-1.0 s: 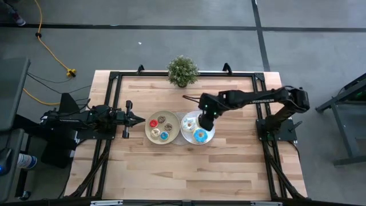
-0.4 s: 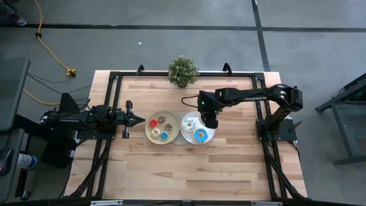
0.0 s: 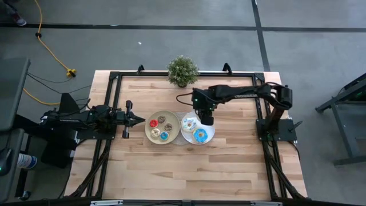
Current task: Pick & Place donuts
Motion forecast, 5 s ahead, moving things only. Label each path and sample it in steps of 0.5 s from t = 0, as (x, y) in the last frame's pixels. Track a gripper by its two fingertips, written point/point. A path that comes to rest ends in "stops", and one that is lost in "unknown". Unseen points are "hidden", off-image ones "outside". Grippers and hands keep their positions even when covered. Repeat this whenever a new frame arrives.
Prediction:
robot's right gripper: (203, 114)/(203, 110) (203, 118)/(204, 114) (202, 117)/(203, 114) (202, 119)/(203, 115) (204, 120)/(206, 117) (203, 119)/(206, 116) (201, 121)/(206, 115) (204, 119)/(209, 112) (207, 110)/(211, 102) (212, 126)/(213, 117) (218, 123)/(218, 120)

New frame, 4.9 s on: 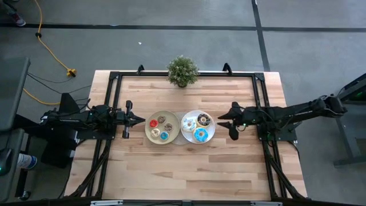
robot's right gripper: (216, 124)/(217, 119) (221, 120)/(221, 120) (225, 120)/(225, 119) (229, 127)/(229, 127) (230, 122)/(230, 122) stops

